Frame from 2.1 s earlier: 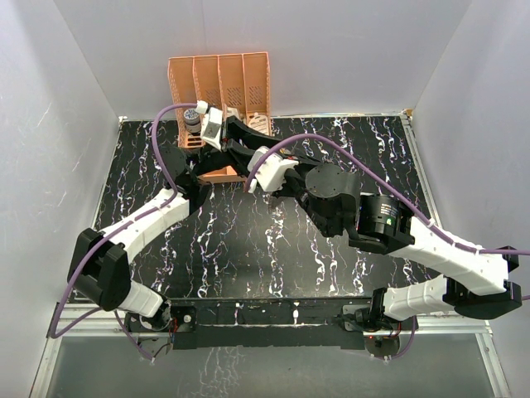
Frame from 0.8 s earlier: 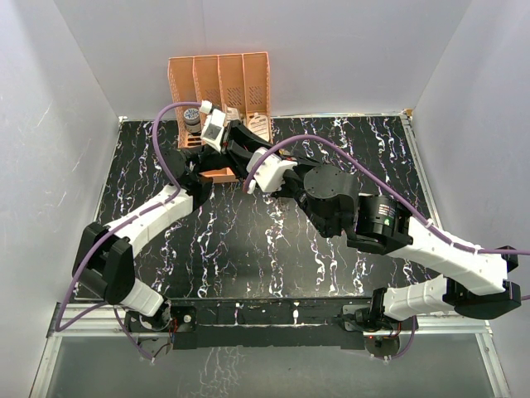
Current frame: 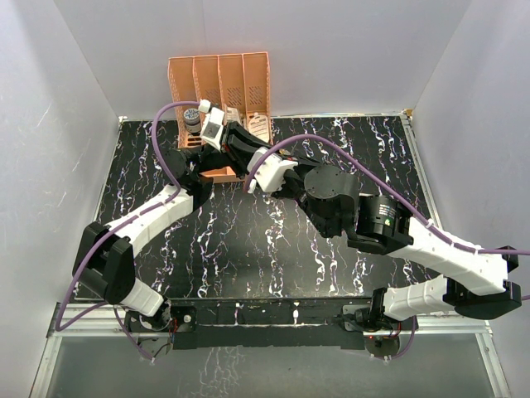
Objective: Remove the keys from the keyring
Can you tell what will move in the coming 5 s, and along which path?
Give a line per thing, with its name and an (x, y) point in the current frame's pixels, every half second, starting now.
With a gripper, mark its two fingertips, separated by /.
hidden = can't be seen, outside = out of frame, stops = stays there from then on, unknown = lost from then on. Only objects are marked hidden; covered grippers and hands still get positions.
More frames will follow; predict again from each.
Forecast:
robot's left gripper: (285, 152)/(285, 156) (281, 146)/(281, 149) (278, 141)/(279, 143) (274, 137)/(275, 139) (274, 135)/(274, 137) (274, 133)/(275, 135) (270, 128)/(274, 136) (272, 126)/(276, 140) (279, 134)/(281, 151) (279, 137)/(279, 158) (283, 138)/(284, 153)

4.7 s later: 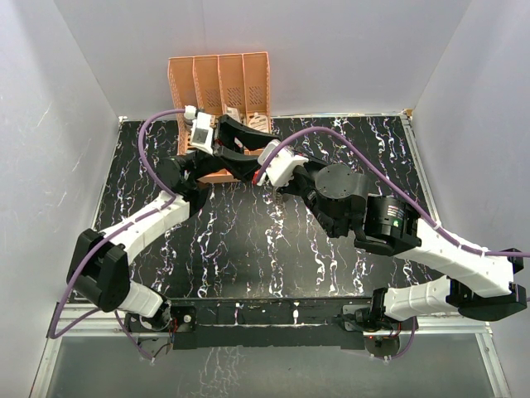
keyring with red and yellow keys and metal coil: (282, 177) (283, 176) (282, 174) (284, 175) (285, 176) (284, 175) (283, 171) (283, 170) (284, 168) (288, 161) (287, 156)
robot's left gripper: (279, 138)/(280, 157) (284, 137)/(284, 152) (284, 133)/(283, 147) (284, 137)/(284, 151) (284, 142)/(284, 150) (287, 145)/(286, 153) (292, 149)/(292, 152) (291, 144)/(292, 152) (291, 142)/(292, 147) (287, 135)/(288, 137) (284, 129)/(285, 132)

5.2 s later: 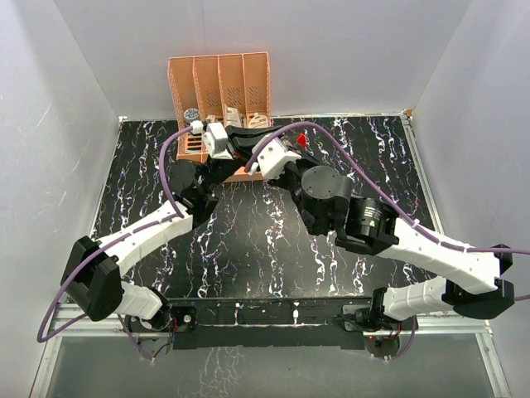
keyring with red and yellow keys and metal coil: (287, 153) (285, 144) (280, 140) (269, 159) (275, 170) (269, 173) (269, 178) (269, 183) (270, 189) (272, 193) (273, 192)
robot's left gripper: (282, 126)/(284, 128) (280, 121)/(282, 123) (279, 119)/(281, 121) (272, 137)/(273, 138) (266, 138)/(268, 140) (267, 151)/(268, 153) (266, 162)/(267, 165) (270, 167)/(270, 170) stops
robot's right gripper: (293, 146)/(295, 144) (292, 139)/(294, 137) (287, 127)/(290, 125) (309, 108)/(312, 107) (313, 145)/(320, 142) (294, 190)/(304, 183) (286, 188)/(299, 179) (284, 184)/(298, 175) (274, 187)/(289, 177) (278, 188)/(291, 178) (284, 182)/(290, 176)

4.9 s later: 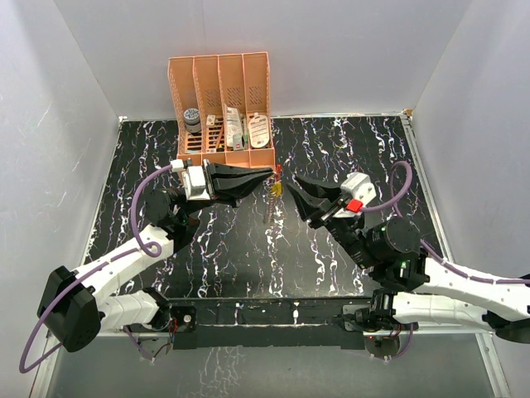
keyring with red and yellow keys and metal coil: (273, 192) (272, 197) (274, 195) (274, 193) (274, 193) (275, 194) (278, 195) (288, 189) (293, 186) stops
robot's left gripper: (272, 169)/(272, 172) (272, 169)/(273, 172) (271, 169)/(272, 172) (272, 171)/(273, 174) (274, 171)/(275, 174) (275, 171)/(275, 174) (274, 171)/(275, 173) (273, 168)/(274, 171) (272, 164)/(274, 166) (291, 171)/(291, 175) (288, 160)/(290, 168)
robot's right gripper: (287, 182)/(294, 176) (273, 187)/(281, 180) (274, 186)/(284, 178) (271, 185)/(283, 175) (273, 183)/(275, 181) (282, 180)/(284, 179) (282, 180)/(284, 178) (290, 174)/(293, 173) (294, 171)/(297, 169) stops

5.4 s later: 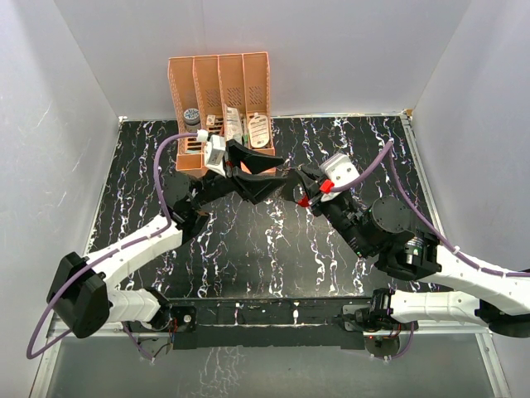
keyring with red and yellow keys and metal coil: (294, 187) (295, 187) (296, 184) (297, 180) (293, 175) (288, 169) (278, 169) (270, 170) (264, 173) stops
robot's left gripper: (284, 160)/(288, 177) (285, 161)/(289, 185) (293, 164)/(295, 178) (297, 166)/(298, 169) (287, 158)/(288, 161) (276, 157)/(278, 160) (263, 163)/(265, 166) (255, 167)/(257, 170) (250, 170)/(252, 173) (250, 173)/(252, 176) (247, 168)/(249, 171)
robot's right gripper: (296, 168)/(299, 166) (293, 169)/(296, 168) (293, 170)/(295, 168) (297, 170)/(300, 168) (293, 171)/(296, 169) (291, 171)/(293, 169) (283, 172)/(285, 170) (276, 171)/(278, 169) (271, 168)/(273, 166) stops

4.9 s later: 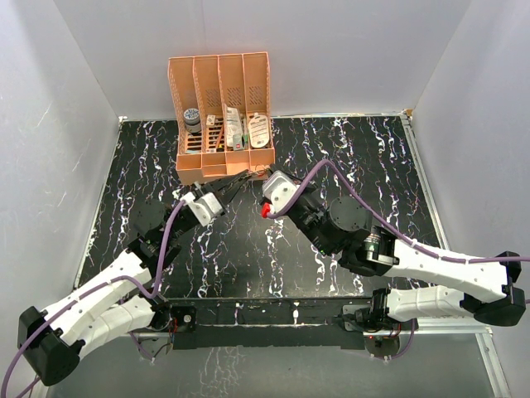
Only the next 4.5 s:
keyring with red and yellow keys and metal coil: (258, 173) (266, 166) (272, 161) (274, 164) (276, 167) (282, 170) (288, 174) (297, 176) (290, 177) (286, 175)
robot's left gripper: (247, 171)/(250, 174) (250, 163)/(252, 165) (258, 152)/(261, 154) (266, 148)/(268, 151) (265, 152)/(268, 154) (258, 168)/(261, 172) (254, 157)/(263, 170) (259, 124)/(270, 138) (275, 131)/(283, 146) (287, 135)/(292, 149)
robot's right gripper: (269, 164)/(271, 162) (272, 163)/(274, 161) (277, 160)/(279, 158) (284, 158)/(286, 156) (284, 159)/(287, 157) (280, 167)/(282, 165) (296, 157)/(299, 155) stops

